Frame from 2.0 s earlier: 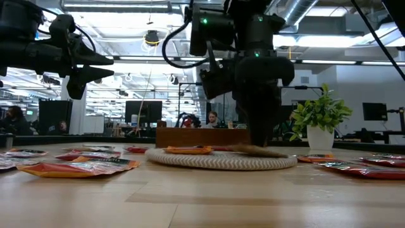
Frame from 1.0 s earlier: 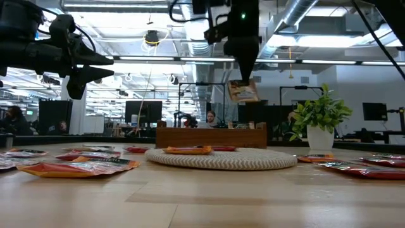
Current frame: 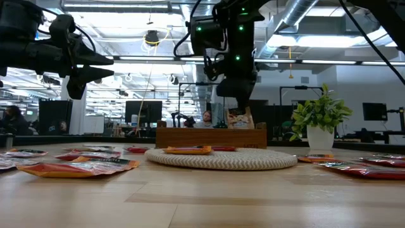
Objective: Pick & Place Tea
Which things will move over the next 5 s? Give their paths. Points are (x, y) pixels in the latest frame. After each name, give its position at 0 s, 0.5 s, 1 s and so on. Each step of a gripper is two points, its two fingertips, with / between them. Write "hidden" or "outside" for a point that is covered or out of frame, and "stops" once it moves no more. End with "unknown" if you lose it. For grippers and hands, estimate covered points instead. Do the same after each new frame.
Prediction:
tan tea packet: (240, 120) (241, 121) (241, 124) (241, 128) (242, 133) stops
robot's left gripper: (113, 74)/(113, 65) (113, 74)/(113, 65) (113, 74)/(113, 65) (113, 74)/(113, 65) (113, 74)/(113, 65) (113, 73)/(113, 65) (113, 72)/(113, 63) (115, 62)/(114, 53) (128, 85)/(130, 80) (104, 124)/(104, 122) (99, 128)/(97, 127)
robot's right gripper: (242, 110)/(242, 110) (244, 110)/(244, 110) (246, 110)/(246, 110) (246, 110)/(246, 110) (245, 112)/(247, 109) (253, 99)/(254, 96) (273, 48)/(275, 47) (298, 45)/(301, 47) (302, 50)/(304, 54) stops

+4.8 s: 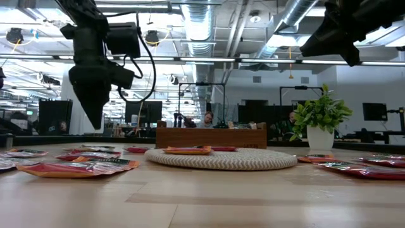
tan tea packet: (90, 149) (90, 149) (89, 149) (90, 148) (91, 147) (92, 145) (102, 125) (154, 75) (201, 57) (212, 57) (211, 58)
robot's left gripper: (98, 128)/(98, 127) (108, 126)/(105, 127) (104, 145)/(101, 146) (100, 151)/(97, 153) (99, 152)/(99, 152) (102, 137)/(102, 137) (99, 112)/(99, 112) (153, 56)/(153, 56) (196, 47)/(196, 47) (204, 46)/(204, 46) (208, 43)/(208, 43)
robot's right gripper: (301, 50)/(302, 54) (301, 51)/(302, 55) (301, 51)/(302, 55) (301, 51)/(302, 55) (301, 51)/(302, 55) (301, 51)/(302, 55) (300, 50)/(301, 54) (272, 38)/(272, 42) (236, 29)/(237, 40) (221, 31)/(222, 44) (220, 28)/(220, 41)

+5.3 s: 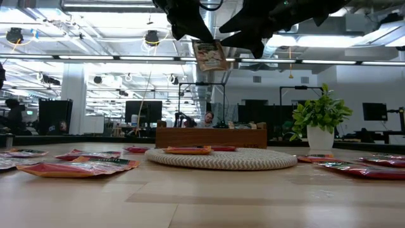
tan tea packet: (210, 56) (205, 58) (216, 51) (222, 90) (227, 129) (229, 145) (229, 145) (229, 145) (229, 145) (231, 145) (243, 146)
robot's left gripper: (212, 40)/(212, 40) (209, 42)/(209, 42) (218, 39)/(218, 39) (222, 46)/(222, 46) (221, 47)/(221, 47) (173, 77)/(173, 77) (134, 97)/(134, 97) (96, 100)/(96, 100) (99, 93)/(99, 93) (102, 92)/(102, 92) (102, 92)/(102, 92)
robot's right gripper: (219, 31)/(220, 43) (221, 38)/(222, 49) (221, 37)/(222, 48) (226, 47)/(227, 56) (226, 46)/(227, 56) (238, 77)/(240, 88) (230, 111)/(238, 122) (231, 128)/(242, 138) (209, 113)/(220, 124) (210, 133)/(223, 142) (223, 140)/(233, 146)

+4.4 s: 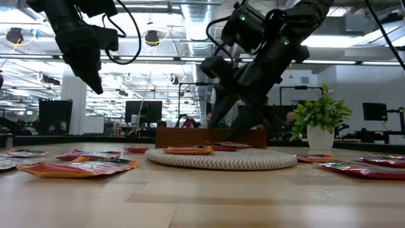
tan tea packet: (229, 145) (240, 146) (252, 147) (263, 148) (263, 148) (263, 148) (263, 148) (263, 148) (263, 148) (266, 138) (270, 129)
robot's left gripper: (102, 92)/(102, 92) (102, 92)/(102, 92) (102, 92)/(102, 92) (104, 92)/(104, 92) (107, 91)/(107, 91) (108, 90)/(108, 90) (109, 90)/(109, 90) (111, 89)/(111, 89) stops
robot's right gripper: (209, 130)/(221, 140) (221, 140)/(233, 146) (231, 144)/(240, 149) (247, 134)/(256, 138) (272, 139)/(281, 141) (277, 143)/(286, 143) (277, 145)/(284, 145) (275, 146)/(282, 146) (277, 158)/(284, 158) (282, 157)/(283, 157) (280, 135)/(281, 135)

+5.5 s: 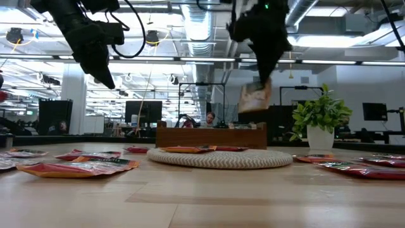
tan tea packet: (255, 97) (247, 92) (241, 101) (240, 104) (243, 114) (245, 121) (245, 126) (244, 134) stops
robot's right gripper: (263, 83)/(263, 83) (252, 79)/(252, 79) (245, 89)/(245, 89) (243, 92)/(243, 92) (250, 102)/(250, 102) (247, 106)/(247, 106) (249, 111)/(249, 111) (247, 111)/(247, 110) (257, 99)/(257, 99) (336, 76)/(333, 78) (380, 114)/(377, 115)

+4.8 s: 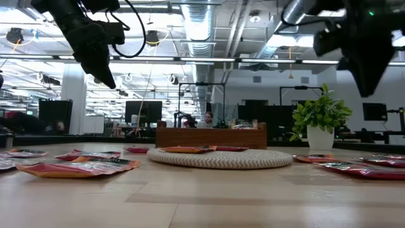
orange tea packet: (392, 156) (392, 156) (392, 156) (392, 156) (392, 156) (389, 153) (357, 125) (301, 85) (237, 44) (201, 37) (188, 41)
robot's left gripper: (115, 87)/(115, 87) (116, 86)/(116, 86) (118, 85)/(118, 85) (119, 84)/(119, 84) (120, 84)/(120, 84) (120, 84)/(120, 84) (132, 76)/(132, 76) (160, 43)/(160, 43) (167, 24)/(167, 24) (167, 23)/(167, 23) (171, 33)/(171, 33)
robot's right gripper: (368, 96)/(365, 98) (398, 130)/(392, 130) (395, 140)/(390, 140) (391, 140)/(389, 140) (399, 164)/(397, 161) (386, 158)/(386, 157) (373, 134)/(373, 134) (287, 72)/(287, 72) (238, 47)/(238, 47) (203, 39)/(203, 39) (190, 41)/(190, 41)

